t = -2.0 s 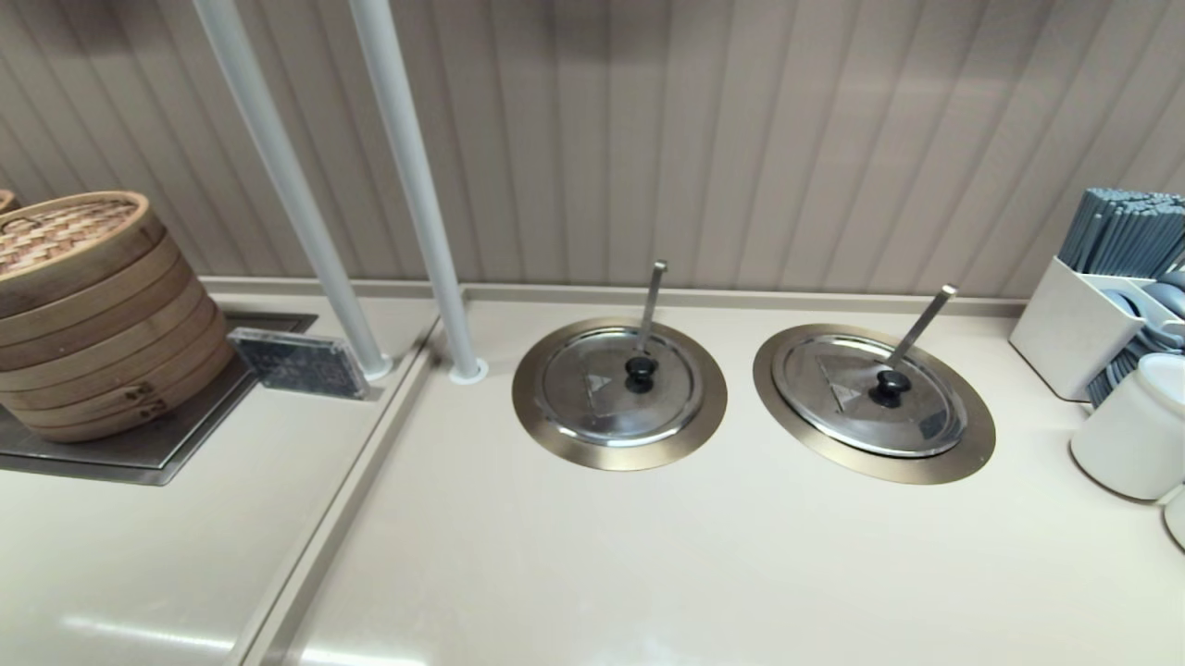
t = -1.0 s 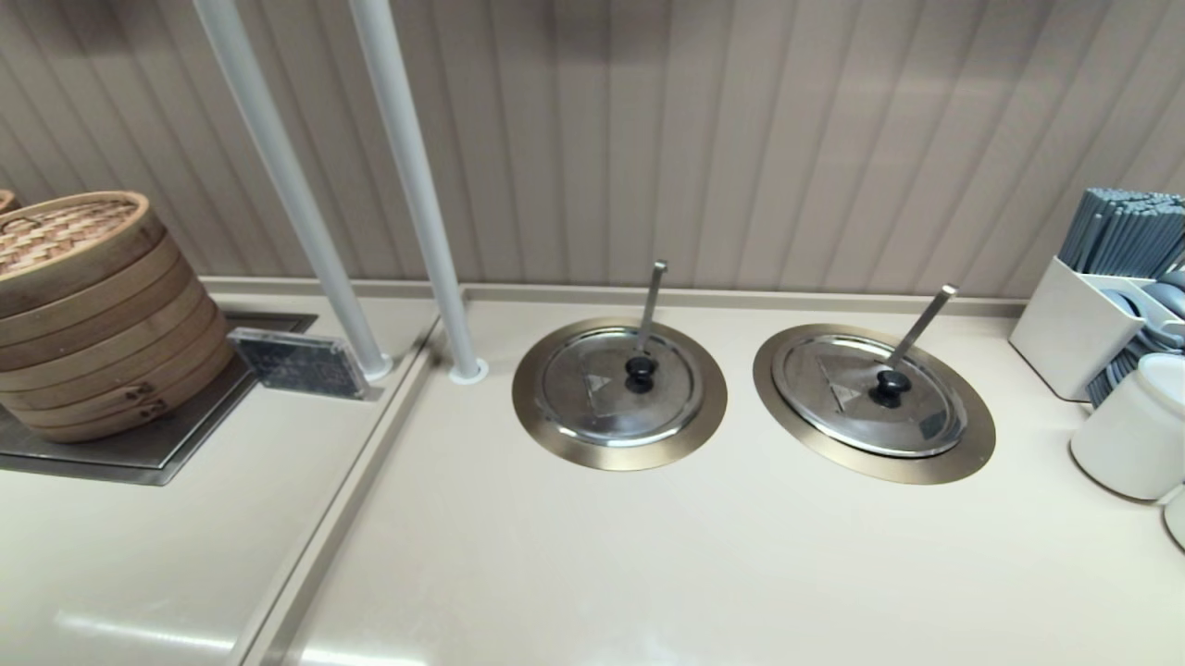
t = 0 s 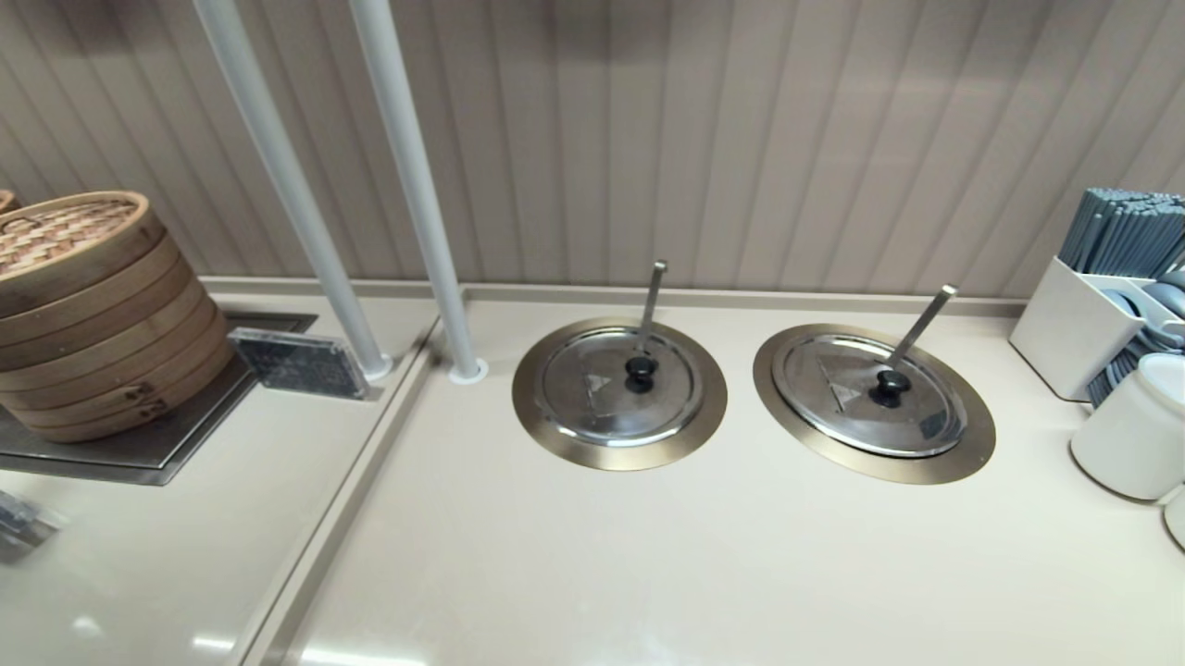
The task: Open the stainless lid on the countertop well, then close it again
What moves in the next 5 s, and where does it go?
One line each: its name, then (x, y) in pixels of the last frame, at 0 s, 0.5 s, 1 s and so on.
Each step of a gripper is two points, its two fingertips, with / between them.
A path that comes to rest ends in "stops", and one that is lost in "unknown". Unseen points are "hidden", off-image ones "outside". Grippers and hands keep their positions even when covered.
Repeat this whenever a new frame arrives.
robot's right gripper: outside (992, 441)/(1006, 441) (852, 346)/(911, 347) (843, 339)/(905, 343) (845, 373)/(903, 385) (837, 381)/(894, 393) (835, 384)/(891, 396) (835, 379)/(890, 392) (832, 370)/(886, 385) (826, 361)/(881, 376) (807, 348)/(861, 364)

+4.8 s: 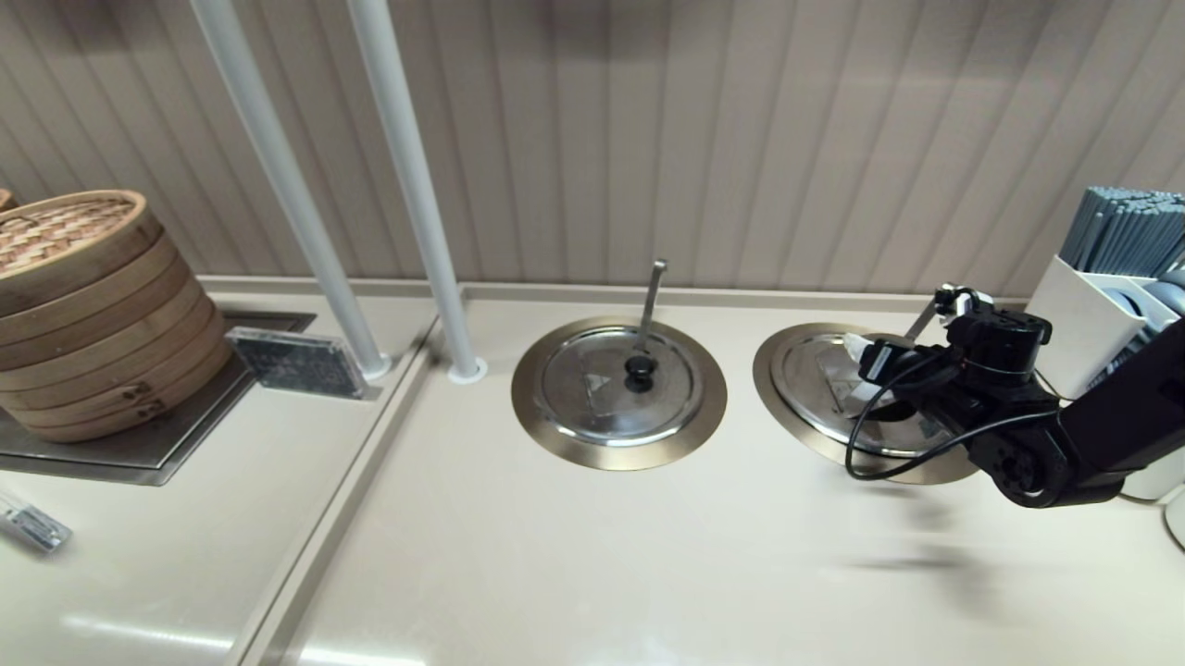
robot's right gripper: (815, 352)/(869, 368) (795, 346)/(850, 361) (754, 348)/(809, 362) (747, 341)/(804, 354) (798, 342)/(862, 348) (840, 357)/(904, 369) (850, 372)/(912, 387) (836, 370)/(897, 386) (833, 363)/(893, 380) (833, 372)/(892, 388) (817, 372)/(875, 387)

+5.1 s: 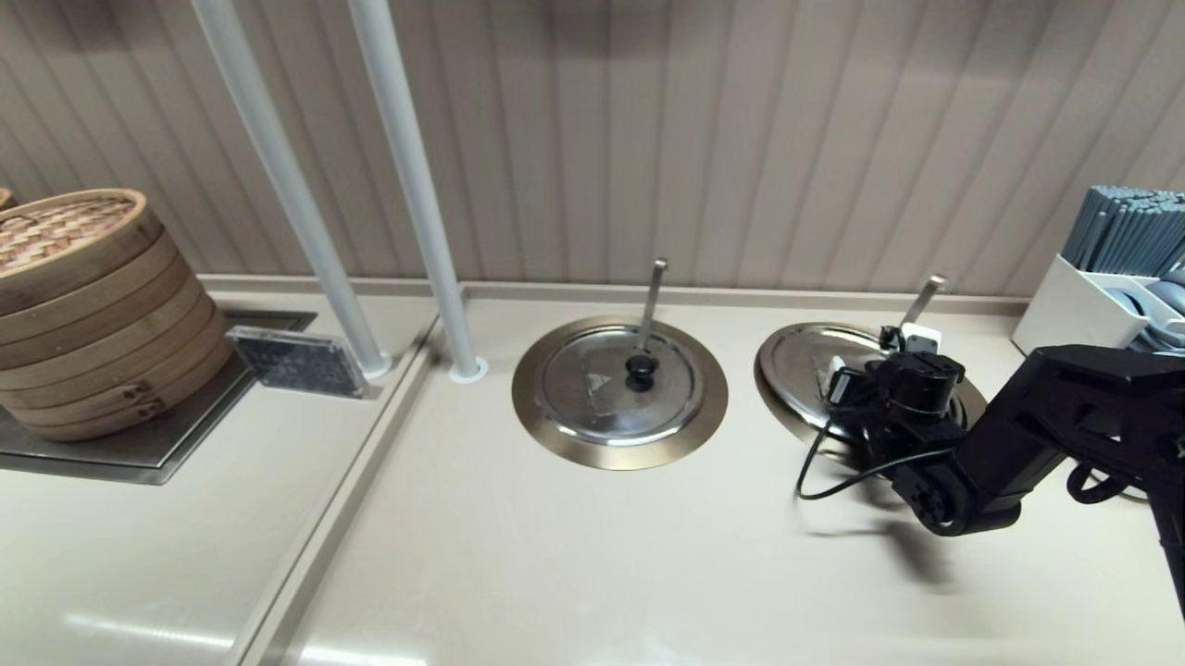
robot's right gripper: (814, 369)/(873, 384) (816, 369)/(875, 384) (826, 381)/(885, 394) (837, 393)/(899, 404) (843, 395)/(907, 404) (813, 403)/(874, 414) (809, 418)/(870, 426) (822, 422)/(885, 429) (830, 391)/(894, 402) (835, 381)/(899, 393) (834, 378)/(895, 389)

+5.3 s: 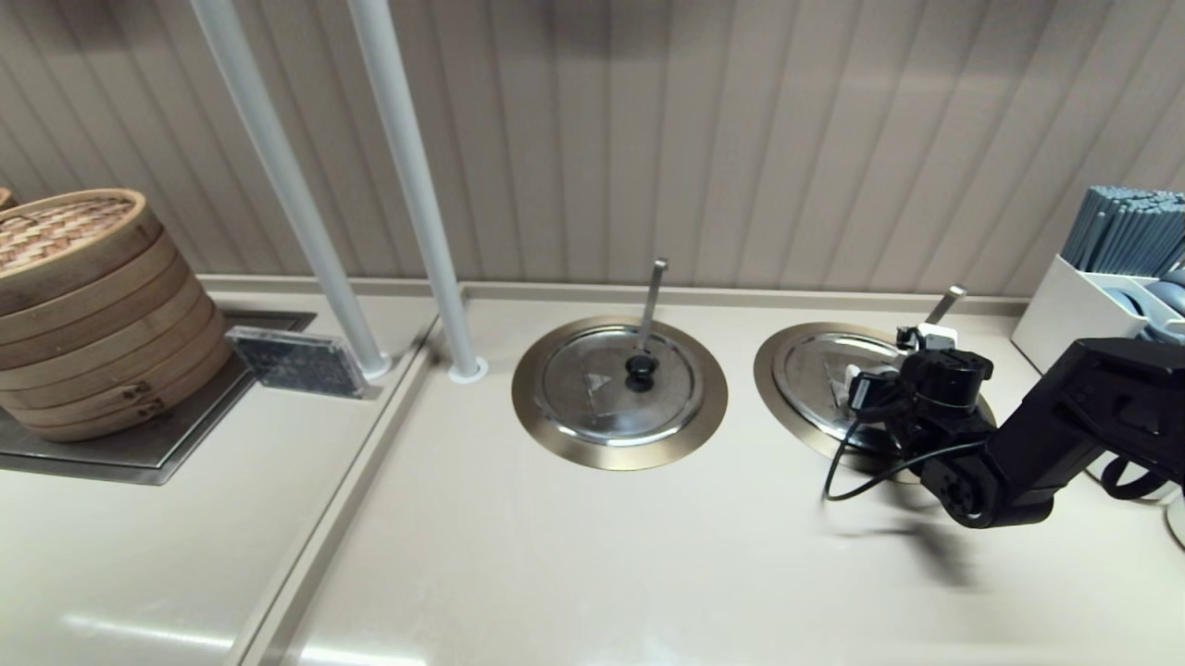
stainless hinged lid with black knob: (866, 392) (866, 392) (865, 388) (859, 385) (853, 382) (846, 379) (836, 377) (826, 376) (820, 380) stops
long-handled metal ladle: (920, 331) (920, 331) (920, 331) (919, 331) (918, 331) (916, 332) (912, 334) (902, 336) (890, 339) stops
robot's right gripper: (828, 379)/(888, 391) (824, 372)/(883, 384) (820, 360)/(879, 373) (808, 347)/(867, 360) (792, 339)/(850, 351) (775, 337)/(834, 348) (754, 341)/(812, 350) (736, 348)/(794, 357) (718, 360)/(777, 366) (716, 355)/(777, 360) (712, 338)/(776, 343)

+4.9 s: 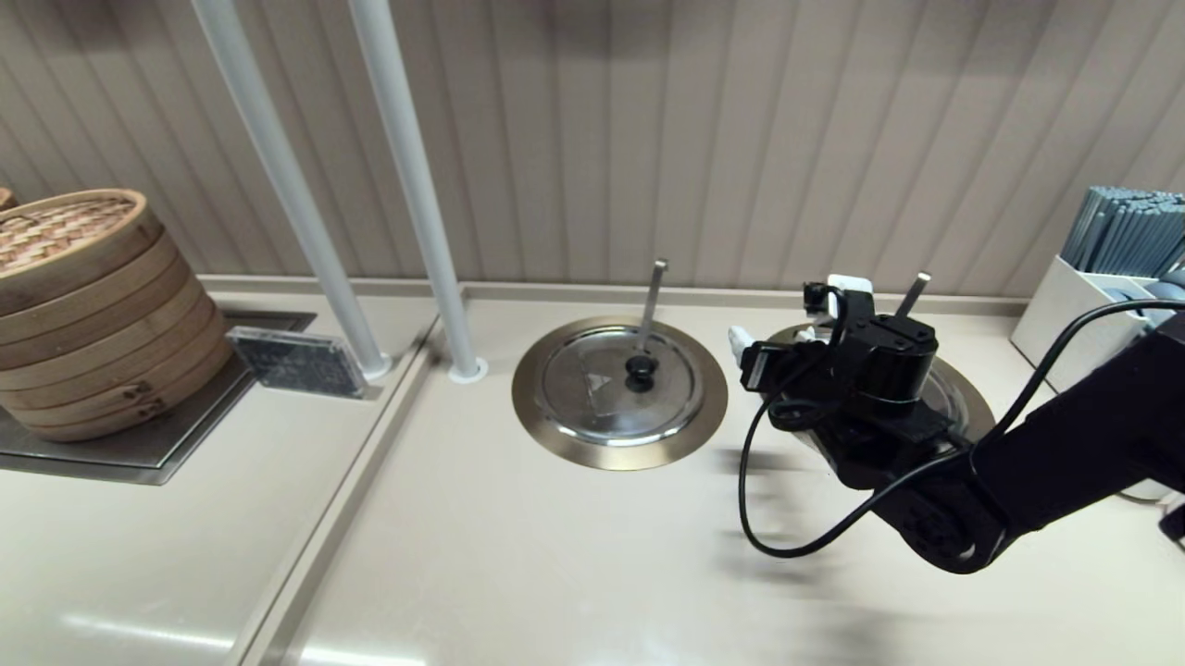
long-handled metal ladle: (883, 342) (883, 342) (883, 342) (883, 342) (883, 342) (883, 342) (883, 342) (883, 340) (885, 336) (888, 332) (926, 354)
robot's right gripper: (712, 341)/(775, 346) (803, 323)/(870, 332) (844, 325)/(904, 339) (843, 336)/(901, 350) (828, 322)/(880, 335) (822, 330)/(873, 341) (838, 325)/(859, 330) (847, 323)/(849, 324) (859, 329)/(862, 329) (868, 286)/(870, 287) (886, 312)/(889, 312)

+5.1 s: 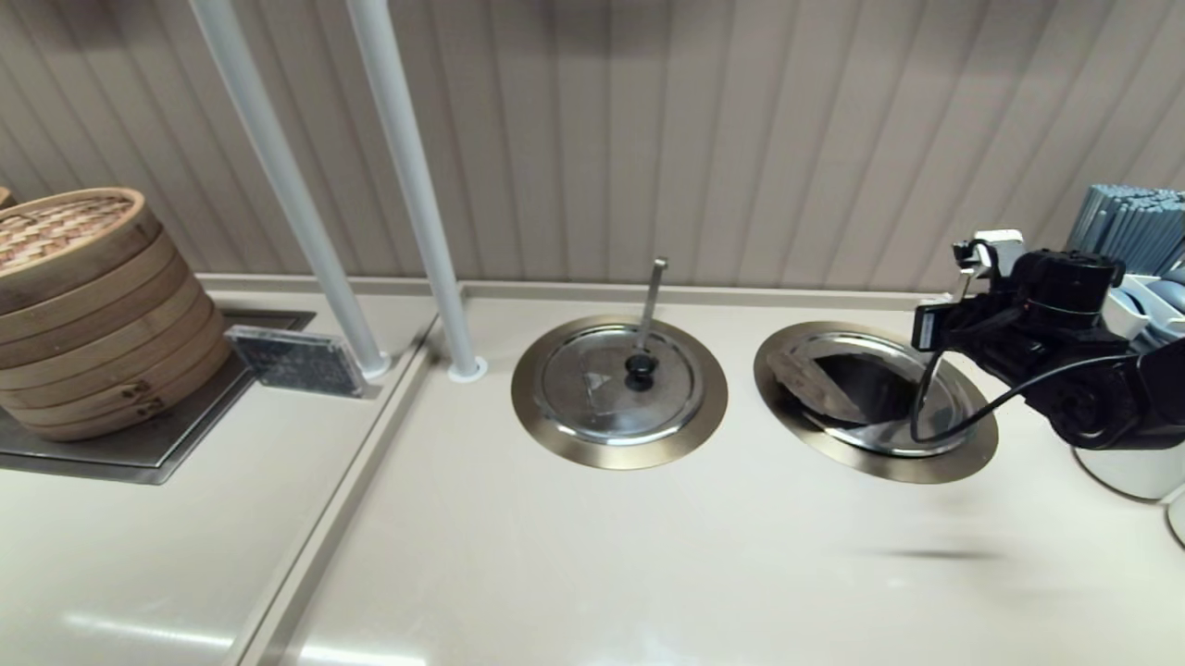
long-handled metal ladle: (933, 359) (912, 339) (892, 339) (896, 342) (889, 342) (896, 341) (908, 339) (904, 337) (891, 335) (892, 337) (918, 337)
robot's right gripper: (895, 315)/(898, 315) (888, 301)/(891, 301) (868, 299)/(871, 300) (878, 306)/(880, 306) (879, 296)/(881, 296) (860, 304)/(862, 305) (878, 307)/(880, 307) (890, 299)/(892, 300) (870, 293)/(873, 294) (870, 302)/(872, 303) (895, 300)/(897, 300)

